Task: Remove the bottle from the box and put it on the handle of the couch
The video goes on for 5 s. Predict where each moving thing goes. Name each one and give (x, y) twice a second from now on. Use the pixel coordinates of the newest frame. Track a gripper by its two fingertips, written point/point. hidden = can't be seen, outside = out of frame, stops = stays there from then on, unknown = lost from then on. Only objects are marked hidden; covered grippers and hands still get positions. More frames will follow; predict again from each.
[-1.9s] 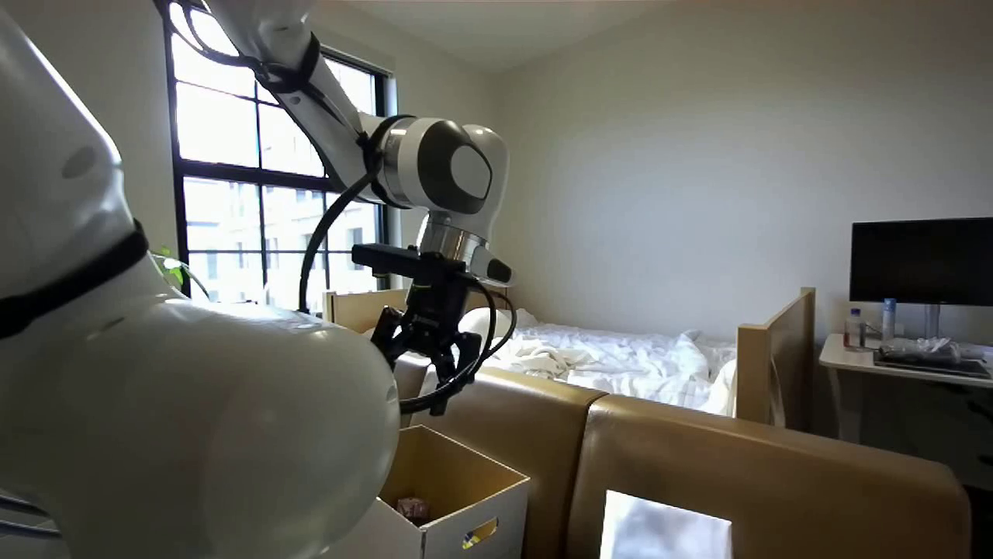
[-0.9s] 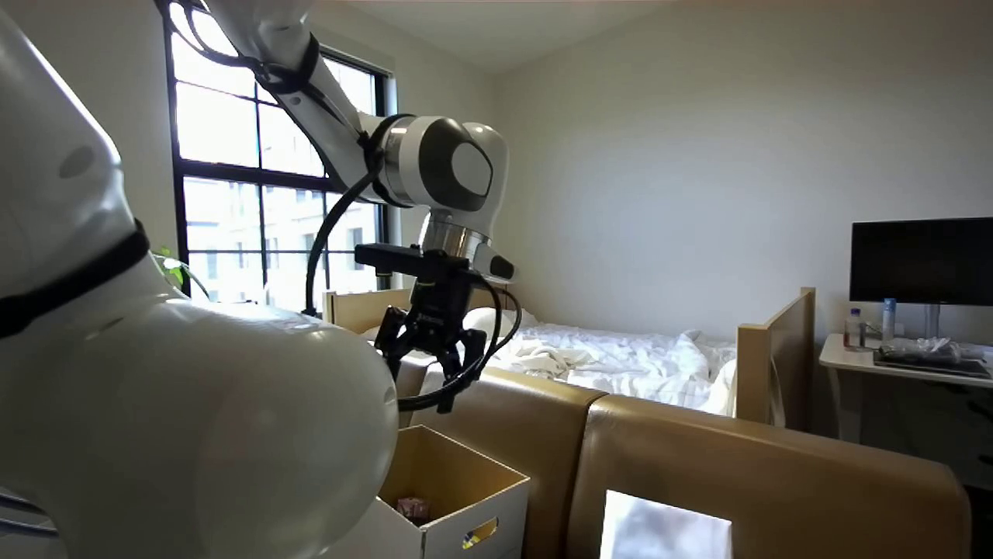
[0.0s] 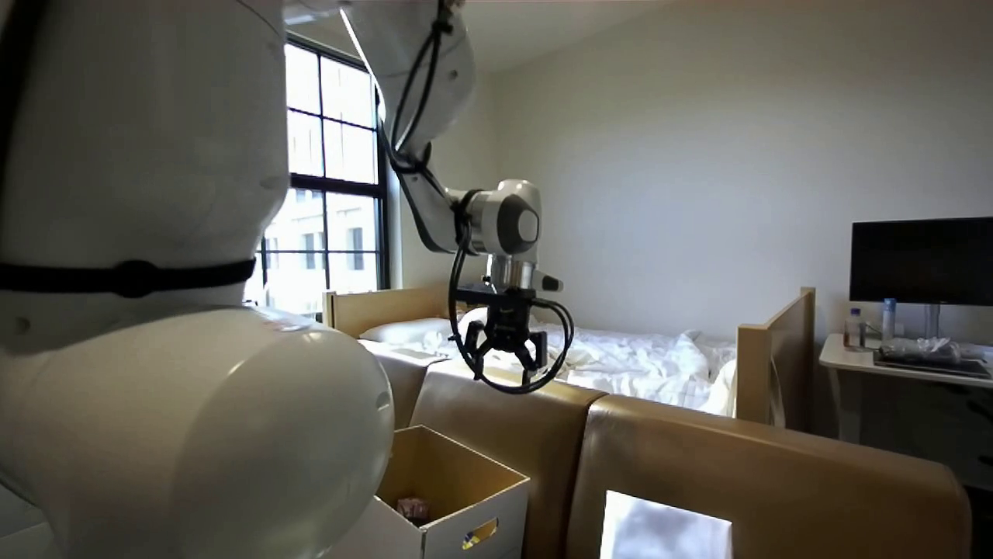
gripper: (524, 390)/(481, 380) (479, 410)/(441, 399) (451, 433)/(414, 421) (445, 432)/(406, 427) (467, 398)/(429, 398) (457, 394)/(420, 398) (445, 371)/(409, 380) (444, 382)/(412, 393) (468, 392)/(438, 406) (475, 432)/(448, 449) (451, 483)/(423, 501)

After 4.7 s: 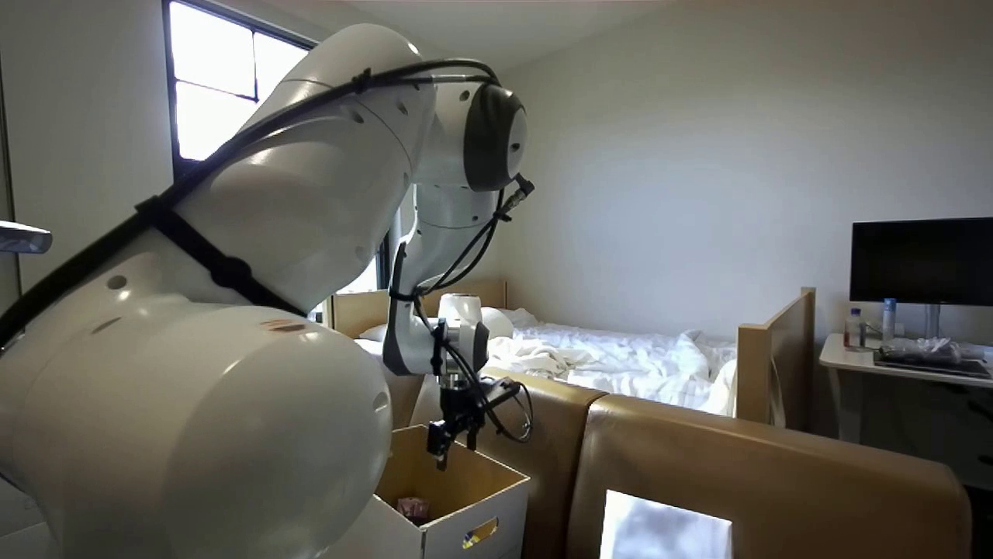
gripper: (470, 451)/(442, 469) (454, 497)/(426, 514) (474, 517)/(445, 531) (478, 521)/(450, 533) (452, 524)/(424, 531) (451, 526)/(423, 528) (459, 531)/(431, 534) (465, 535)/(437, 538) (471, 533)/(441, 537) (467, 540)/(437, 544) (467, 541)/(446, 544)

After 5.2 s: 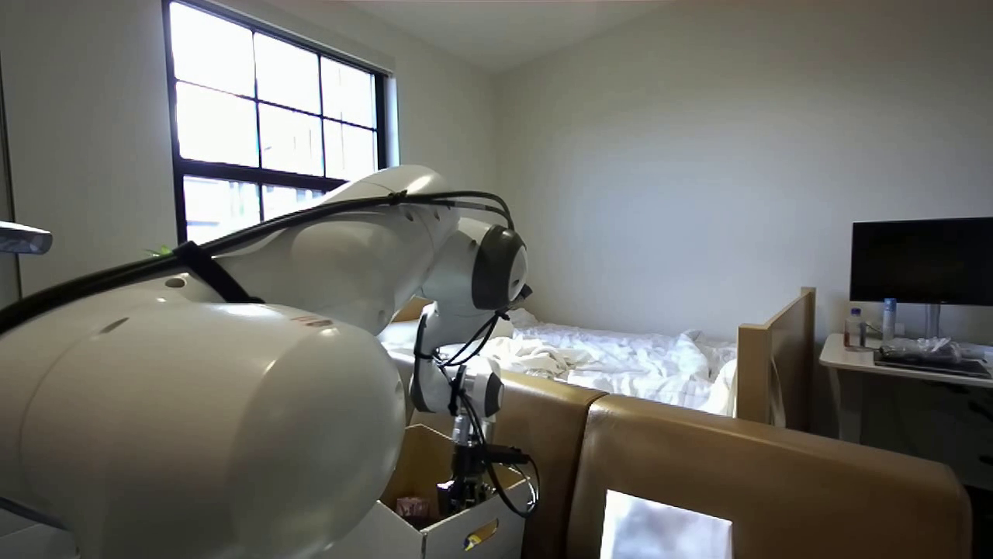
gripper: (466, 539)/(451, 542) (449, 507)/(448, 507) (460, 503)/(452, 505) (475, 526)/(447, 529) (490, 508)/(452, 511) (473, 503)/(437, 507) (484, 492)/(450, 501) (499, 490)/(465, 505) (499, 494)/(465, 509) (499, 494)/(464, 509) (496, 504)/(462, 518)

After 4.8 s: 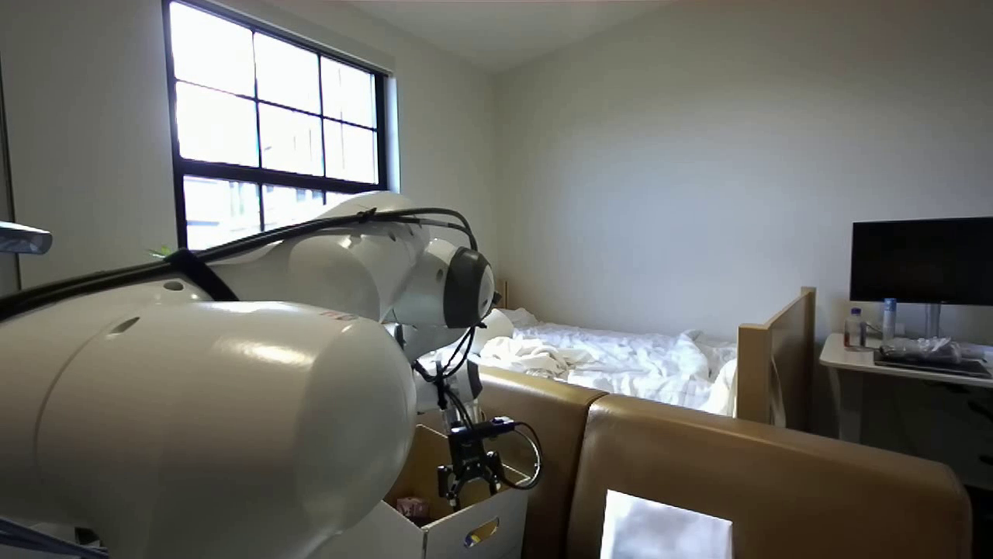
gripper: (495, 503)/(461, 516) (495, 506)/(461, 520) (492, 520)/(456, 532) (487, 536)/(450, 544) (481, 544)/(444, 552) (478, 546)/(441, 552) (479, 544)/(443, 549) stops

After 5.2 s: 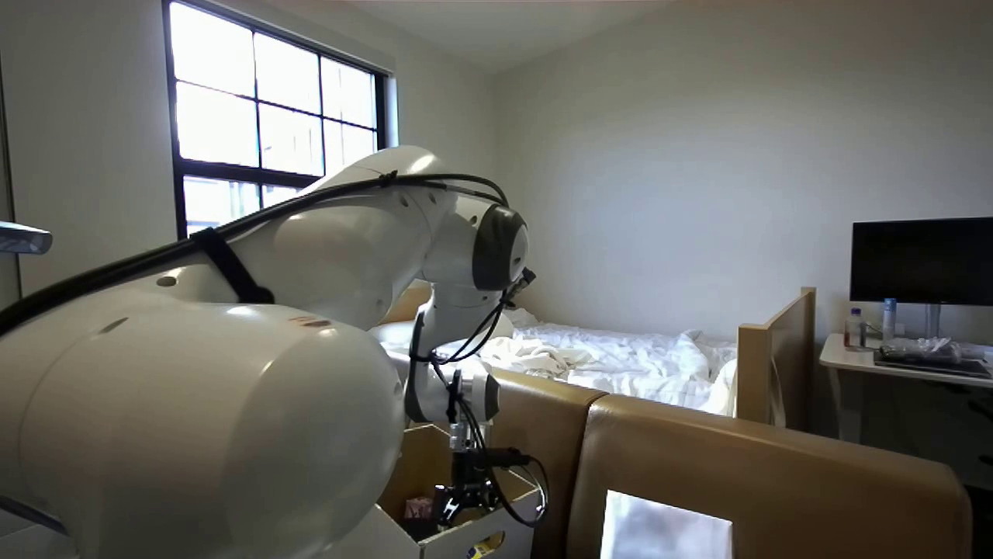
gripper: (484, 540)/(448, 547) (487, 541)/(447, 546) (486, 540)/(447, 546) (501, 547)/(468, 556) (506, 551)/outside (481, 533)/(461, 545) (468, 550)/(451, 555) (488, 542)/(470, 547) (478, 550)/(460, 552) outside outside

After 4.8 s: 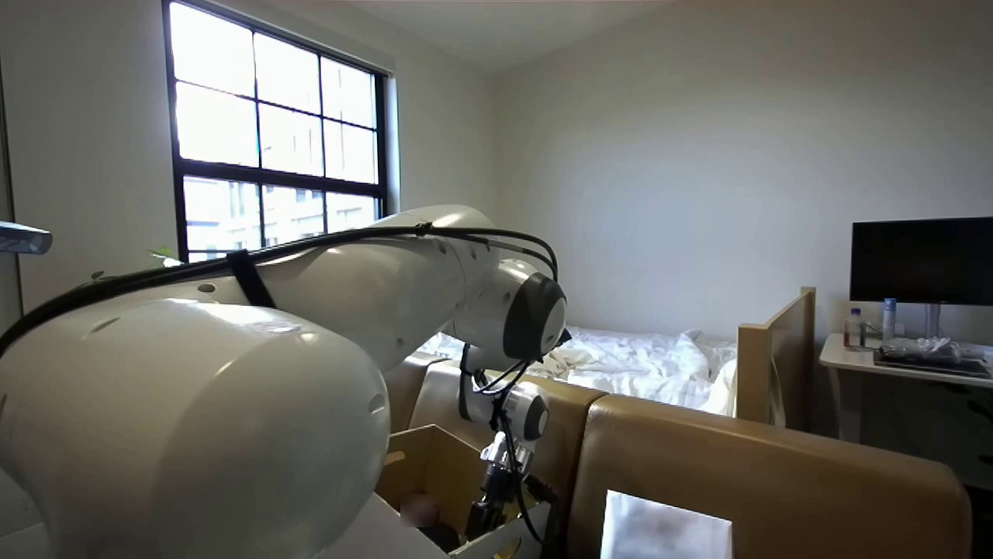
clear plastic bottle with blue cap: hidden hidden hidden hidden hidden (462, 550) (459, 525) (467, 502) (500, 462) (526, 440) (543, 441)
gripper: outside outside (479, 557)/(469, 550) (480, 557)/(473, 552) (481, 557)/(476, 554) (482, 531)/(476, 529) (477, 487)/(469, 488) (482, 458)/(471, 460) (510, 420)/(497, 423) (530, 376)/(514, 379) (528, 381)/(509, 384)

